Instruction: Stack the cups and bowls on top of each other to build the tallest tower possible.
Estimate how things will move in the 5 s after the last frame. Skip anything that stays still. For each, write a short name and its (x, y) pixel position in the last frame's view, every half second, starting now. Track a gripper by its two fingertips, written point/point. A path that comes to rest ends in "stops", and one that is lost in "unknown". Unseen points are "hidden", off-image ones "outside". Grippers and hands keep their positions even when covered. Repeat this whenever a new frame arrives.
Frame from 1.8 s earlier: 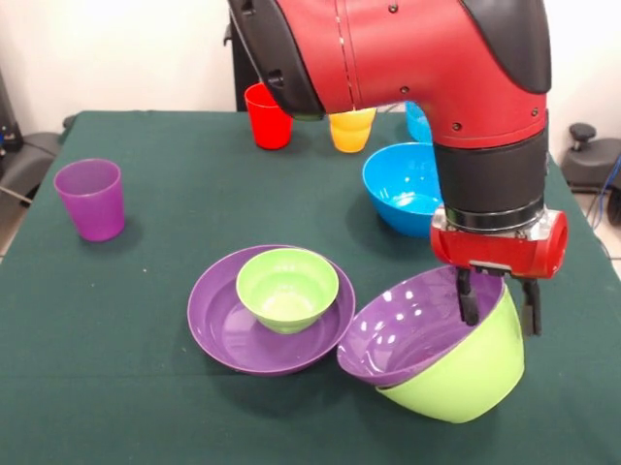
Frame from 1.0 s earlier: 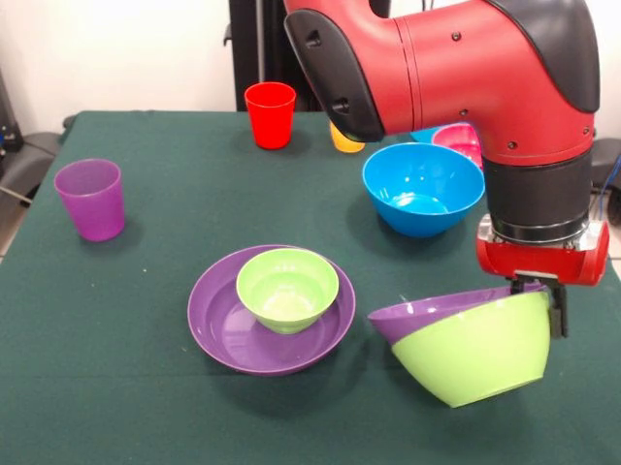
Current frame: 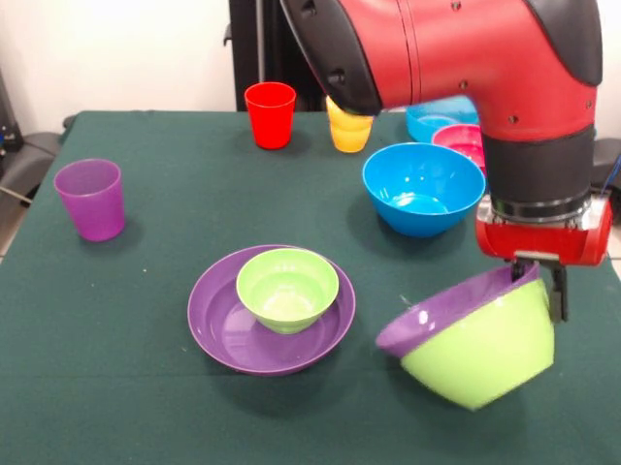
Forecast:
large purple bowl: (464, 320) (463, 265) (441, 165) (438, 100) (358, 82) (214, 115) (170, 130) (215, 150) (287, 157) (356, 160) (347, 174)
large green bowl: (482, 343) (480, 289) (453, 192) (450, 122) (362, 110) (214, 144) (173, 159) (221, 174) (298, 179) (369, 185) (359, 198)
gripper: (550, 332)/(535, 330) (552, 287)/(536, 285) (532, 191)/(517, 189) (530, 113)/(515, 111) (485, 73)/(470, 71) (294, 133)/(283, 129) (219, 139)/(211, 135) (257, 160)/(247, 156) (342, 162)/(331, 159) (435, 162)/(422, 159) (433, 178)/(420, 175)

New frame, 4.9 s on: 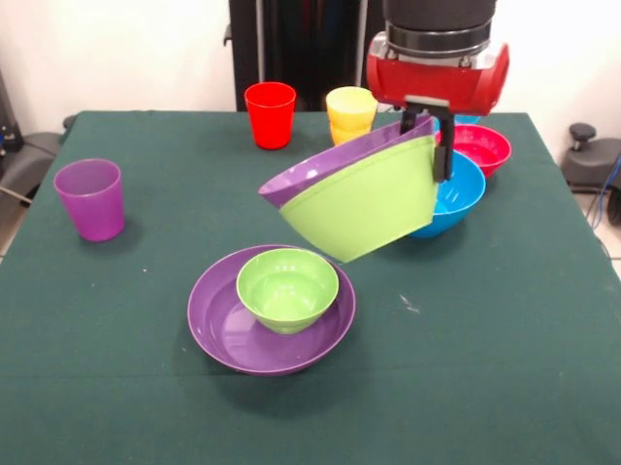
large purple bowl: (349, 173) (328, 184) (301, 193) (299, 203) (304, 214) (304, 245) (280, 238) (279, 236) stops
large green bowl: (361, 198) (338, 204) (311, 214) (310, 226) (315, 236) (319, 284) (294, 275) (290, 275) stops
gripper: (432, 179)/(419, 176) (405, 188)/(393, 186) (379, 197)/(367, 194) (374, 208)/(363, 206) (377, 220)/(366, 217) (392, 225)/(353, 216) stops

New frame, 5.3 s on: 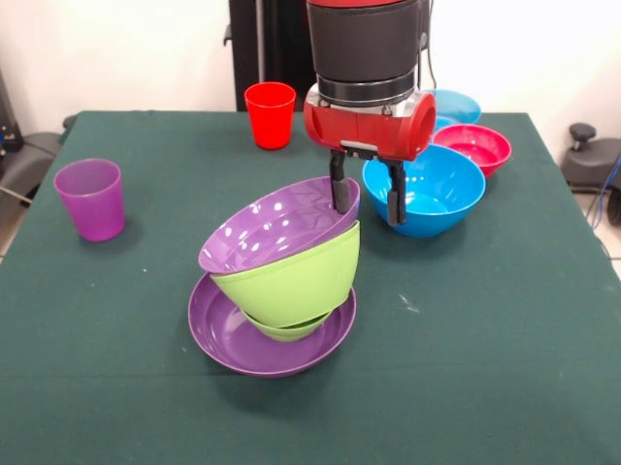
gripper: (389, 222)/(349, 213) (388, 222)/(348, 213) (387, 221)/(348, 212) (365, 205)/(325, 195) (351, 168)/(310, 158) (399, 76)/(354, 68) (519, 32)/(467, 30) (607, 76)/(553, 77) (619, 112)/(570, 112) (545, 153)/(504, 151) (424, 152)/(391, 147)

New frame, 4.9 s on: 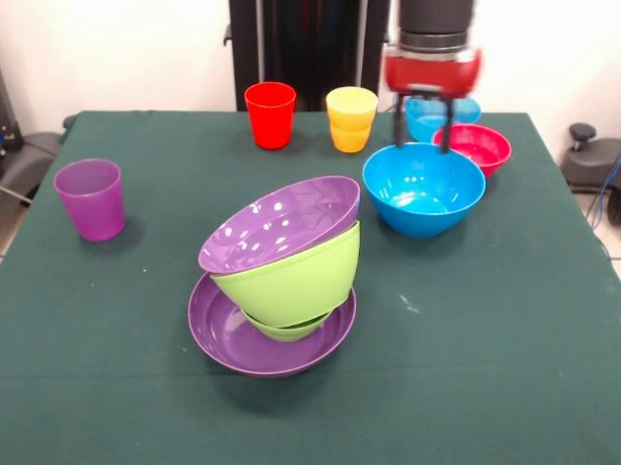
large blue bowl: (423, 189) (423, 189) (440, 192) (458, 196) (461, 198) (461, 198) (461, 198) (461, 198) (461, 198) (461, 198) (438, 190)
gripper: (452, 152)/(418, 147) (359, 163)/(330, 157) (361, 193)/(334, 186) (388, 202)/(360, 196) (384, 197)/(355, 191) (365, 187)/(335, 181) (361, 158)/(329, 151) (407, 143)/(373, 138) (482, 138)/(447, 135) (481, 158)/(449, 154) (443, 190)/(414, 185)

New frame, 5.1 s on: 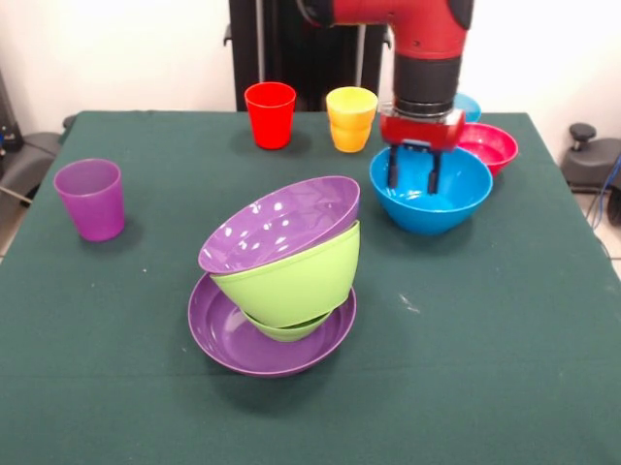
large blue bowl: (431, 187) (408, 183) stops
gripper: (432, 192)/(403, 187) (397, 191)/(368, 185) (396, 178)/(366, 172) (414, 161)/(380, 156) (425, 158)/(391, 153) (404, 143)/(373, 138) (374, 130)/(345, 125) (333, 120)/(306, 114) (340, 115)/(312, 110) (359, 110)/(329, 106) (368, 103)/(337, 100)

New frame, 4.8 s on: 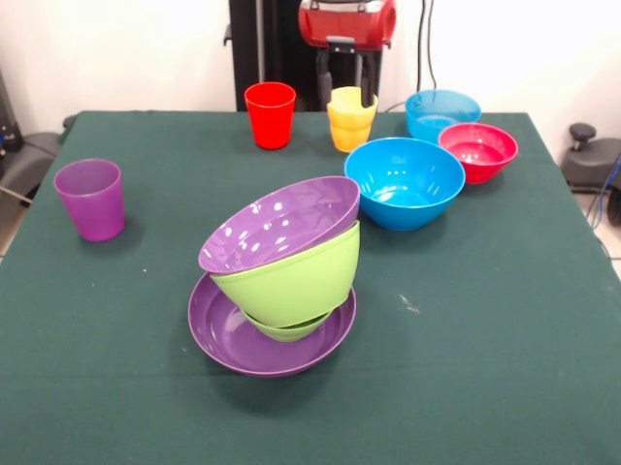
gripper: (365, 105)/(334, 101) (379, 105)/(348, 102) (381, 117)/(351, 114) (373, 145)/(344, 141) (371, 159)/(343, 156) (366, 162)/(338, 158) (350, 160)/(350, 160) (350, 160)/(350, 160) (351, 160)/(351, 160) (365, 161)/(337, 157) (365, 161)/(337, 157)

